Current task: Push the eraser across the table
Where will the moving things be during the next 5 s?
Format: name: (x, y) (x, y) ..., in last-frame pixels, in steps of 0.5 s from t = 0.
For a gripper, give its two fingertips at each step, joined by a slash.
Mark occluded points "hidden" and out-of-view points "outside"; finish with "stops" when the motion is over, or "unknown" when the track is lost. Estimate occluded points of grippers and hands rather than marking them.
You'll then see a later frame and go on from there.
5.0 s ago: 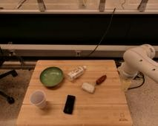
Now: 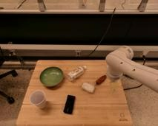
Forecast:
robot's right gripper: (112, 92)/(105, 75) (112, 92)/(104, 75) (111, 92)/(103, 76) (111, 92)/(102, 76) (110, 92)/(102, 76) (110, 92)/(101, 76) (109, 92)/(100, 76) (109, 92)/(100, 77) (109, 93)/(99, 77) (109, 93)/(99, 77) (107, 94)/(96, 78)

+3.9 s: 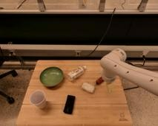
robot's right gripper: (109, 93)/(99, 77) (109, 93)/(99, 77) (107, 93)/(97, 78) (103, 99)/(91, 84) (99, 105)/(87, 90) (95, 107)/(86, 96) (87, 106)/(84, 103) (81, 108)/(80, 107) (78, 108)/(77, 108) (76, 109)/(75, 108) (74, 108)/(73, 107)

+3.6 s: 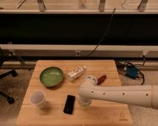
black eraser: (69, 104) (69, 104) (69, 104) (69, 104) (68, 103) (66, 102) (65, 102) (64, 102) (63, 102) (62, 102) (60, 102)
robot's right gripper: (81, 108)/(80, 107) (77, 109)/(77, 108) (75, 109)/(74, 108) (73, 106)/(72, 106) (71, 104)/(70, 104) (70, 103)/(69, 102) (69, 103)/(68, 102) (68, 103)/(67, 102) (67, 102)/(66, 102) (65, 102)/(64, 102) (64, 102)/(63, 101)

